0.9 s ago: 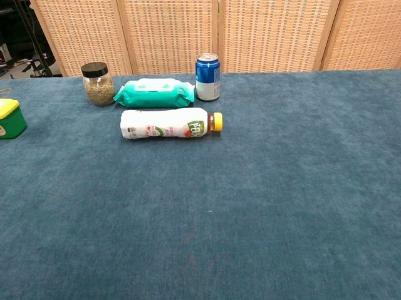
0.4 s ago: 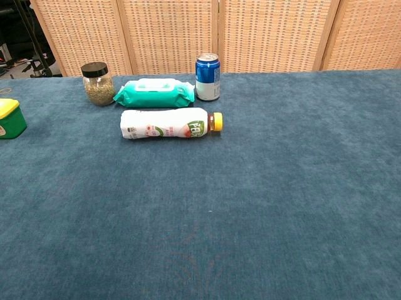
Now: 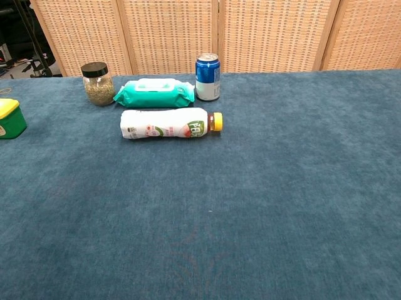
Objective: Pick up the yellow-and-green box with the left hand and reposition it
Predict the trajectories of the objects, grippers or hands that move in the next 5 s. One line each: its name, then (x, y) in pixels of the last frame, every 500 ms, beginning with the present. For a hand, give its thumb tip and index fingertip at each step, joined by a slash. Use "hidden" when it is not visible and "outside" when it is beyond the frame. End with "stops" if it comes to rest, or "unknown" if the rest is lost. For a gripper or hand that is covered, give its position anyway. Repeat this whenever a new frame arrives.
green box with yellow lid: (4, 119) (4, 119) (4, 119) (3, 120) (0, 114) (7, 127) (4, 149) (0, 165) (0, 164) (0, 163) (3, 155)
left robot hand: outside outside outside (0, 121)/(10, 99) (0, 116)/(1, 94) (0, 130)/(18, 104) (0, 153)/(12, 125) (0, 169)/(7, 138) (0, 166)/(18, 126) (0, 163)/(15, 119) (0, 157)/(16, 123)

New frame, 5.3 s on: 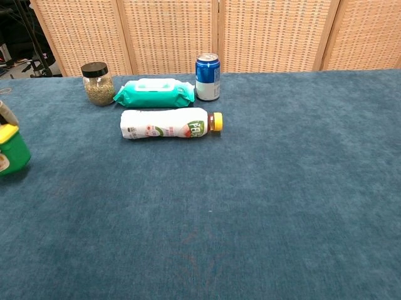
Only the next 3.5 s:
green box with yellow lid: (4, 150) (26, 124) (38, 154) (26, 161) (26, 161) (26, 161) (33, 157) (36, 141)
left robot hand: (0, 153)/(18, 125) (14, 119)/(24, 91) (31, 164)/(40, 122) (15, 166)/(33, 96) (24, 179)/(60, 118) (39, 173)/(64, 127) (43, 164)/(58, 129) (36, 139)/(44, 104)

